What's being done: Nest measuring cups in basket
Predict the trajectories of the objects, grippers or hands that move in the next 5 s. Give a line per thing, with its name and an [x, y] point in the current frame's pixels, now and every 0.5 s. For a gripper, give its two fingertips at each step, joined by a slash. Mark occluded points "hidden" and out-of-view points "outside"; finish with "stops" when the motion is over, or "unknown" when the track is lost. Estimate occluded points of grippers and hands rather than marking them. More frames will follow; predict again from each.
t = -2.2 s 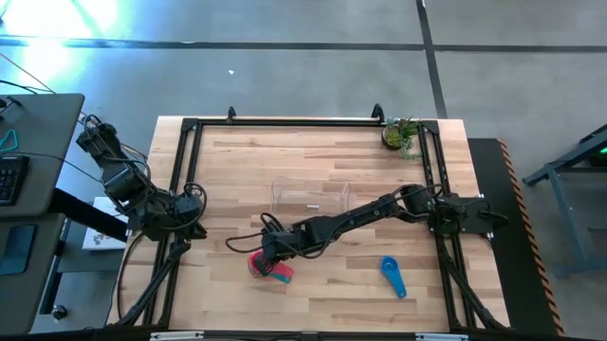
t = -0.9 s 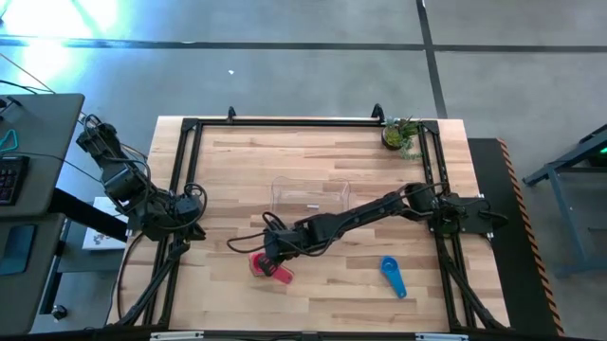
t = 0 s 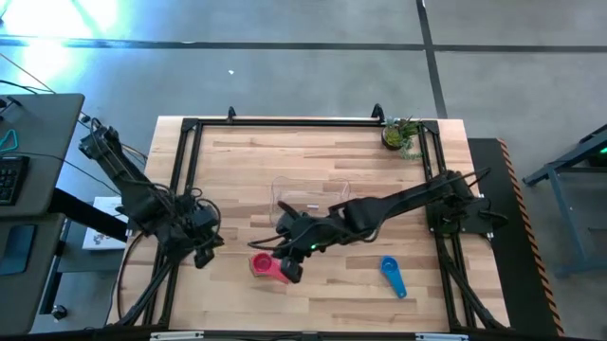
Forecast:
pink measuring cup: [270, 267] [270, 267] [272, 269] [280, 274] [287, 278] stops
robot's left gripper: [223, 240]/[223, 243] [235, 247]/[236, 249] [243, 250]/[245, 252] [257, 258]/[259, 261] [269, 263]/[271, 265] [268, 261]/[269, 264] [262, 249]/[262, 252] stops
robot's right gripper: [272, 257]/[273, 253] [284, 247]/[285, 243] [286, 245]/[287, 242] [287, 245]/[288, 242] [288, 246]/[289, 242] [302, 248]/[304, 244] [350, 244]/[352, 240] [373, 262]/[376, 259] [379, 277]/[382, 273] [374, 286]/[381, 278] [371, 285]/[378, 278]

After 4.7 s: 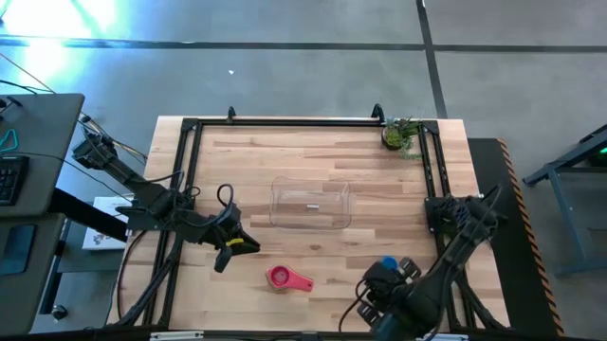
blue measuring cup: [393, 275] hidden hidden hidden hidden [392, 276] hidden hidden [343, 263] [340, 261] [339, 260]
robot's left gripper: [260, 247]/[259, 250] [260, 247]/[259, 250] [259, 247]/[259, 250] [259, 247]/[259, 250] [259, 247]/[259, 250] [259, 247]/[259, 250] [259, 247]/[259, 250] [251, 253]/[251, 256] [245, 264]/[246, 267] [250, 269]/[252, 271] [264, 273]/[265, 275]
robot's right gripper: [373, 287]/[380, 280] [378, 276]/[385, 269] [381, 274]/[388, 268] [384, 276]/[391, 270] [382, 275]/[388, 269] [384, 272]/[386, 270] [378, 274]/[379, 273] [359, 276]/[359, 276] [335, 269]/[335, 269] [330, 266]/[330, 266] [330, 266]/[330, 266]

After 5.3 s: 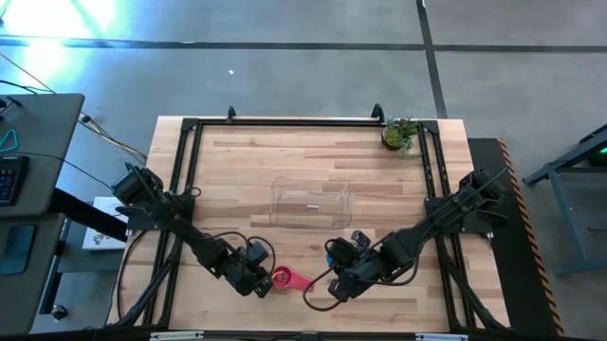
pink measuring cup: [290, 279] [304, 282] [304, 282] [304, 282] [304, 282] [304, 282] hidden hidden hidden hidden hidden
blue measuring cup: [339, 260] [339, 260] [320, 267] [301, 261] hidden [304, 279] [303, 280] [303, 281] [303, 281] hidden [305, 282]
robot's left gripper: [268, 274]/[269, 276] [281, 277]/[282, 279] [271, 276]/[272, 279] [263, 266]/[263, 269] [251, 252]/[251, 254] [248, 243]/[248, 246] stops
robot's right gripper: [330, 266]/[331, 266] [330, 266]/[331, 266] [313, 278]/[313, 278] [294, 269]/[294, 269] [297, 270]/[297, 270] [301, 294]/[301, 293] [301, 290]/[301, 289] [301, 290]/[301, 290] [300, 289]/[299, 288] [300, 291]/[298, 285] [317, 288]/[316, 281]

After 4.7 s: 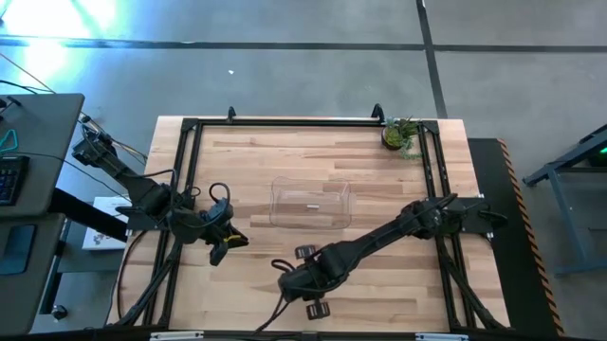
robot's left gripper: [248, 241]/[248, 243] [246, 240]/[247, 243] [246, 241]/[247, 243] [246, 241]/[247, 244] [232, 223]/[233, 226] [220, 201]/[220, 204] [216, 196]/[215, 199] [221, 214]/[220, 217] [229, 229]/[227, 232] [232, 234]/[230, 237] [232, 235]/[231, 238]
robot's right gripper: [304, 292]/[303, 285] [331, 280]/[330, 273] [340, 288]/[340, 281] [345, 286]/[346, 280] [353, 272]/[354, 266] [360, 248]/[361, 244] [357, 244]/[359, 240] [357, 246]/[359, 242] [355, 247]/[357, 243] stops

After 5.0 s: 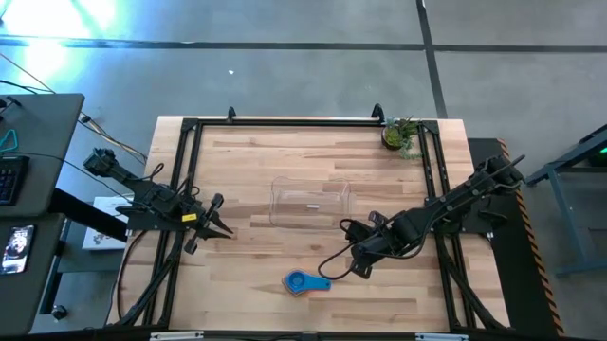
robot's right gripper: [353, 249]/[355, 245] [352, 254]/[354, 247] [341, 262]/[346, 248] [340, 275]/[342, 258] [331, 273]/[330, 253] [324, 277]/[323, 257] [323, 284]/[322, 265] [319, 289]/[318, 270] [319, 294]/[317, 273] [316, 294]/[316, 274] [315, 290]/[315, 278]

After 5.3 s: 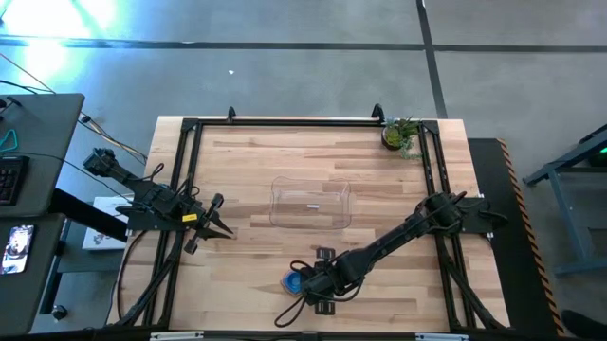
blue measuring cup: [304, 282] [304, 282] [303, 281] [303, 280] [301, 278] [299, 276] [296, 273] [294, 267] [297, 249] [303, 224] [309, 199]
robot's right gripper: [315, 289]/[315, 278] [315, 287]/[316, 277] [315, 286]/[315, 276] [314, 285]/[315, 276] [314, 286]/[314, 276] [312, 282]/[312, 273] [308, 281]/[309, 271] [305, 277]/[306, 268] [307, 256]/[308, 247] [315, 221]/[316, 213] [318, 205]/[319, 197]

